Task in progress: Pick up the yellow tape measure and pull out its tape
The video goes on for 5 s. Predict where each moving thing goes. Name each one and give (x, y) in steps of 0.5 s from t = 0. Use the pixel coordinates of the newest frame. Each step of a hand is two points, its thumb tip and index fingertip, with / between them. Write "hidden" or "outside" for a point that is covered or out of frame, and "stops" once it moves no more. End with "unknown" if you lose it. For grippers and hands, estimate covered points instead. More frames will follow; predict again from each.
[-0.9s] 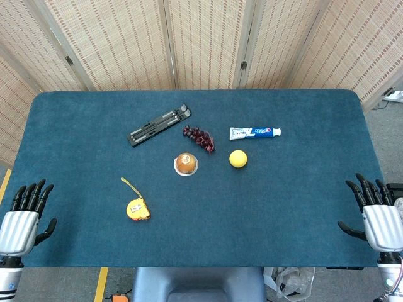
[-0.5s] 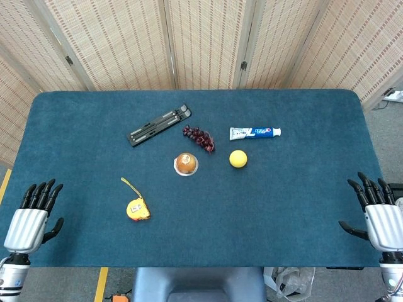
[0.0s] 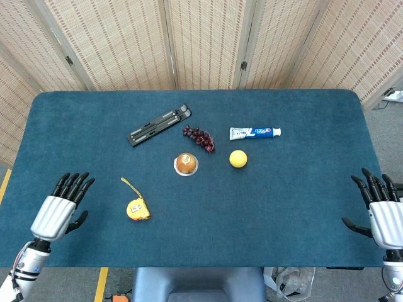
yellow tape measure: (137, 209) (137, 209) (137, 209) (137, 209) (135, 213) (135, 212) (135, 212) (136, 211) (141, 203) (148, 190) (166, 186)
left robot hand: (87, 211)/(94, 179) (123, 220)/(142, 193) (134, 224)/(155, 201) (139, 225)/(160, 203) (125, 224)/(144, 204) (126, 222)/(144, 198) (126, 221)/(141, 199) (127, 220)/(140, 200) (132, 212)/(144, 192) (140, 199)/(151, 178) (156, 195)/(169, 172)
right robot hand: (343, 218)/(352, 176) (344, 218)/(353, 176) (345, 218)/(355, 177) (344, 218)/(355, 176) (340, 217)/(349, 175) (338, 216)/(347, 174) (338, 216)/(347, 174) (338, 216)/(348, 175) (325, 215)/(331, 173) (290, 210)/(288, 175) (241, 200)/(238, 175)

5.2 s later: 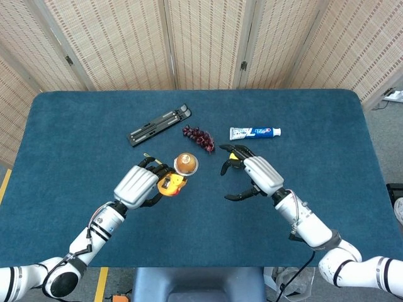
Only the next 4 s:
yellow tape measure: (171, 184) (179, 187) (182, 188) (181, 188) (178, 186) (176, 186) (172, 184) (165, 182) (155, 183)
left robot hand: (161, 194)/(174, 171) (169, 196)/(182, 172) (172, 197)/(186, 174) (172, 198)/(185, 174) (169, 196)/(181, 172) (168, 195)/(180, 172) (164, 194)/(175, 170) (158, 192)/(168, 169) (147, 193)/(157, 170)
right robot hand: (225, 197)/(222, 175) (204, 192)/(202, 173) (196, 191)/(196, 174) (195, 194)/(195, 180) (196, 196)/(197, 184) (196, 191)/(198, 182) (198, 186)/(201, 181) (202, 182)/(204, 179) (227, 183)/(229, 181)

